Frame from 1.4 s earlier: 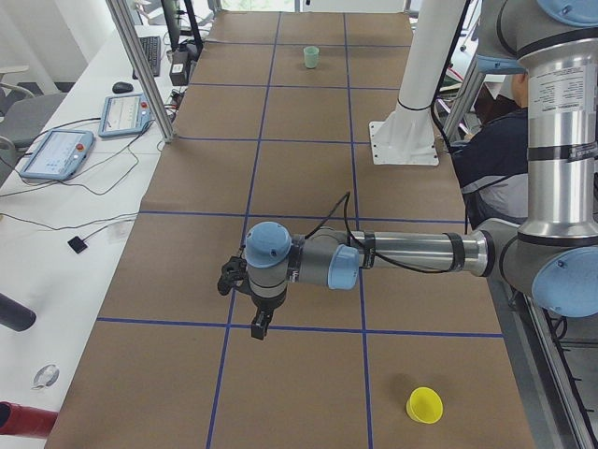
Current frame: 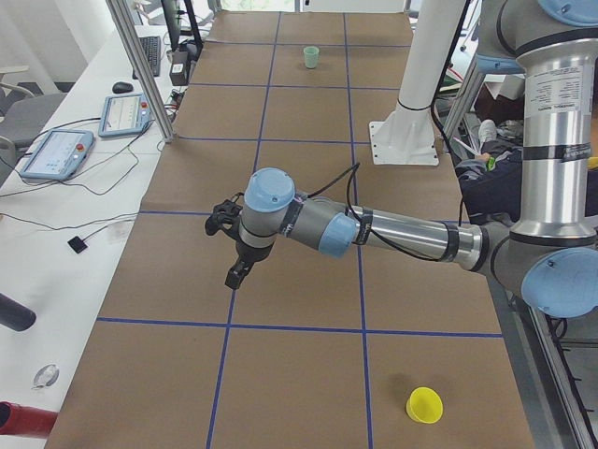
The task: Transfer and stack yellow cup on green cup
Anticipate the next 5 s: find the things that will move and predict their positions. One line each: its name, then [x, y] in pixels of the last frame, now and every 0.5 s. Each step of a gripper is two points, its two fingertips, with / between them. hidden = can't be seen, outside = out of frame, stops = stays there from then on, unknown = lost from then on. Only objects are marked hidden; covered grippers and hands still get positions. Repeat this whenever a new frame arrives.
robot's left gripper: [235, 285]/[255, 258] [237, 285]/[257, 259] [239, 298]/[248, 267] [237, 310]/[231, 280] [267, 349]/[238, 332] [329, 369]/[290, 373] [371, 360]/[338, 379] [389, 362]/[365, 388] [397, 365]/[379, 393] [404, 377]/[386, 406] [419, 392]/[402, 423]
robot's right gripper: [306, 8]/[305, 1] [309, 11]/[309, 4] [314, 17]/[315, 12] stops

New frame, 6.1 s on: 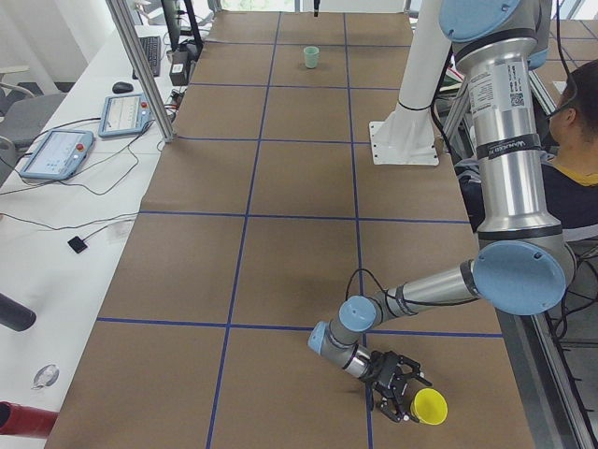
yellow cup: [428, 406] [429, 406] [436, 411] [455, 424] [474, 438] [456, 446] [401, 441] [333, 425] [273, 388] [237, 289] [215, 199]
robot's left gripper: [431, 388]/[419, 421] [436, 393]/[425, 427] [439, 400]/[430, 426] [458, 414]/[449, 441] [493, 435]/outside outside outside outside [275, 413]/[253, 389] [230, 315]/[224, 289] [204, 209]/[213, 189]
robot's right gripper: [315, 20]/[316, 15] [314, 20]/[315, 15] [314, 19]/[314, 14] [314, 20]/[314, 15] [311, 20]/[312, 15] [310, 20]/[310, 15] [309, 20]/[309, 15] [308, 19]/[309, 14] [308, 19]/[308, 13] [307, 17]/[306, 11] [302, 15]/[301, 8]

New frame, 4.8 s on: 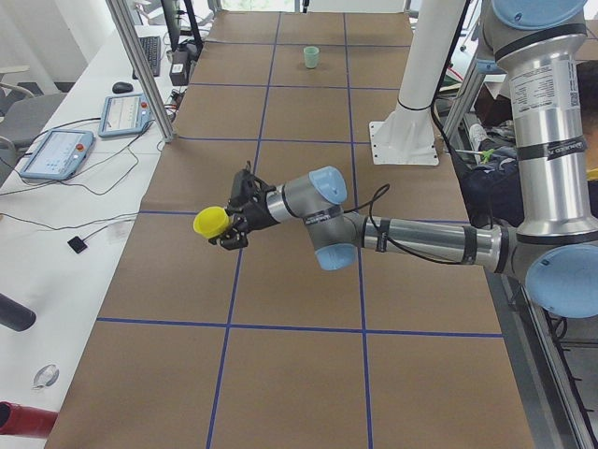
yellow cup: [213, 223] [220, 149] [235, 107] [256, 91] [278, 82] [300, 73] [298, 80] [296, 83] stops
robot's left gripper: [210, 240]/[215, 218] [207, 157]/[221, 142] [230, 113]/[246, 101] [254, 97]/[270, 88] [287, 81]/[303, 74] [294, 80]/[311, 77] [292, 86]/[309, 85] [290, 90]/[306, 88] stops
robot's right gripper: [304, 16]/[303, 9] [296, 13]/[294, 6] [290, 9]/[289, 3] [284, 2]/outside [275, 8]/[269, 2] [278, 22]/[266, 19] [289, 40]/[278, 41] [290, 63]/[289, 61] [289, 71]/[291, 67] [294, 82]/[294, 75] [297, 87]/[297, 80]

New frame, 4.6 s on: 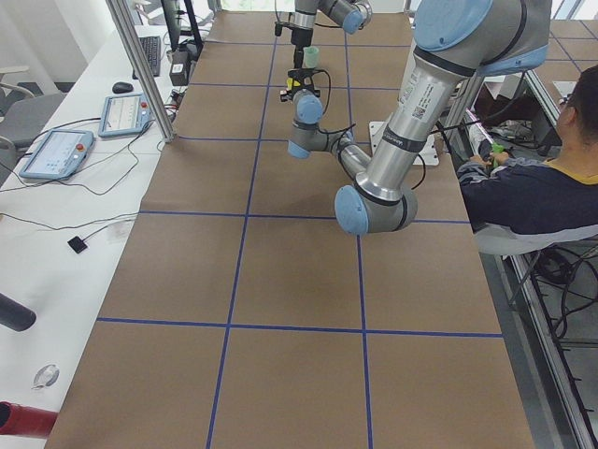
robot's right gripper: [295, 83]/[294, 76] [298, 88]/[297, 81] [301, 87]/[300, 79] [295, 85]/[294, 77] [291, 88]/[291, 79] [294, 91]/[293, 83] [295, 94]/[294, 86] [295, 94]/[294, 90] stops

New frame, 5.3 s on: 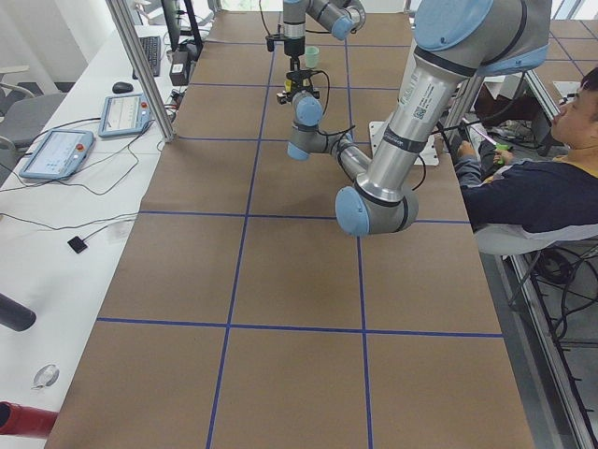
yellow cup: [292, 87] [284, 81] [276, 74] [271, 59] [270, 47] [278, 40] [288, 34] [299, 38] [306, 41] stops
robot's left gripper: [285, 94]/[307, 91] [284, 94]/[306, 91] [276, 96]/[298, 92] [236, 125]/[257, 119] [196, 185]/[219, 171] [178, 250]/[202, 230] [209, 328]/[226, 299] [237, 346]/[250, 313] stops
robot's right gripper: [295, 91]/[295, 91] [289, 86]/[289, 86] [274, 71]/[275, 71] [265, 55]/[266, 54] [272, 47]/[272, 46] [278, 39]/[278, 39] [287, 32]/[287, 32] [300, 35]/[300, 35] [303, 43]/[303, 43] [305, 42]/[305, 41] [307, 40]/[307, 40]

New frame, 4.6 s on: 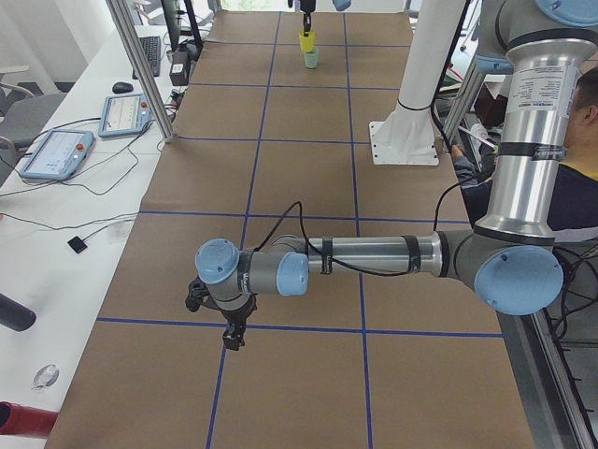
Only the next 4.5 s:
robot's right gripper: [305, 41]/[305, 41] [307, 40]/[307, 40] [307, 40]/[307, 40] [308, 41]/[308, 40] [308, 41]/[308, 41] [308, 42]/[308, 42] [308, 44]/[308, 42] [308, 44]/[307, 40] [302, 31]/[301, 24] [303, 11]/[304, 3]

